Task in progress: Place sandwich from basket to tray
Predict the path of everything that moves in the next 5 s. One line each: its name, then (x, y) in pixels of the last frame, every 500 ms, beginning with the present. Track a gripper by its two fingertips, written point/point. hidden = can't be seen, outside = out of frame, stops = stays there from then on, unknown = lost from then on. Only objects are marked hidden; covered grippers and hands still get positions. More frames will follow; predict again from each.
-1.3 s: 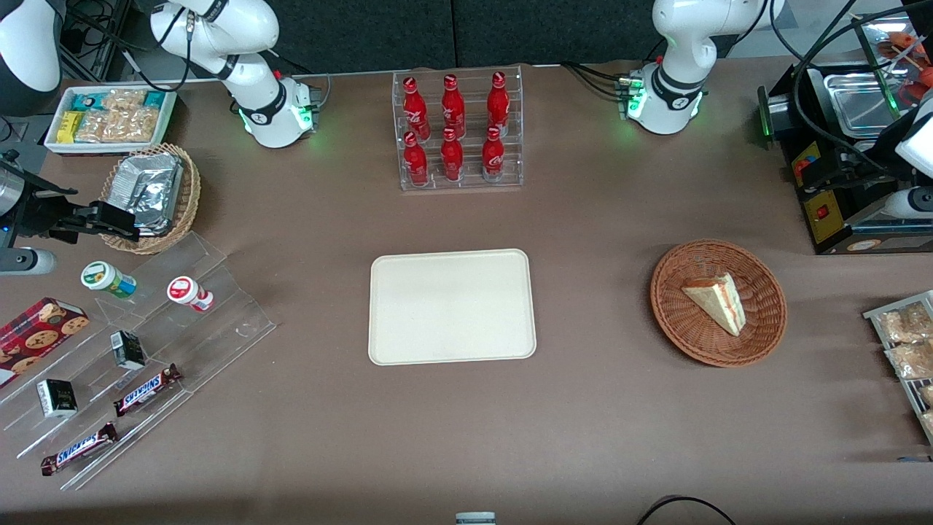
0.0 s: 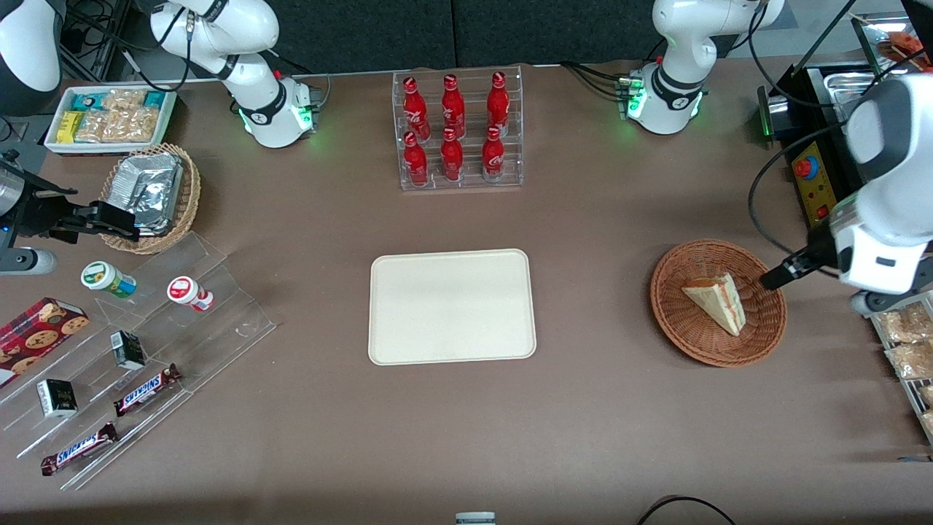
triangular sandwich: (719, 302) (719, 302) (719, 302) (719, 302) (719, 302) (722, 308) (731, 306) (689, 292) (632, 276) (576, 262) (530, 280)
gripper: (765, 284)/(805, 259) (724, 302)/(755, 276) (705, 297)/(733, 273) (699, 291)/(726, 268) (707, 296)/(732, 272) (714, 297)/(724, 287) (727, 295)/(733, 289) (713, 282)/(719, 278) (639, 253)/(646, 250) (571, 231)/(578, 229) (521, 252)/(528, 251)

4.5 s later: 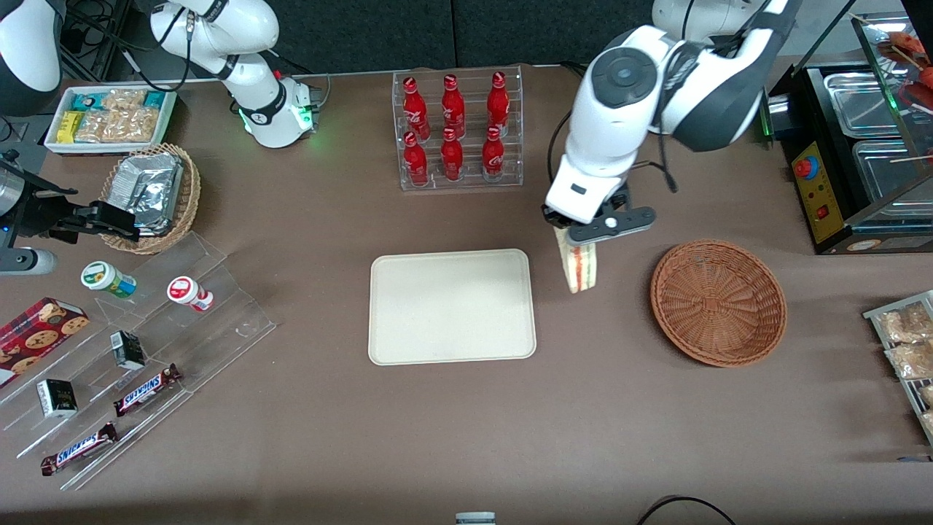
triangular sandwich: (577, 261) (532, 280) (495, 295) (479, 302) stops
gripper: (572, 231)/(580, 229) (523, 252)/(530, 251) (487, 270)/(493, 269) (475, 279)/(482, 278) (473, 279)/(480, 279) (472, 282)/(485, 281) (460, 291)/(499, 285) (481, 290)/(524, 274) (531, 284)/(576, 261) (590, 267)/(642, 247) (679, 252)/(738, 239)

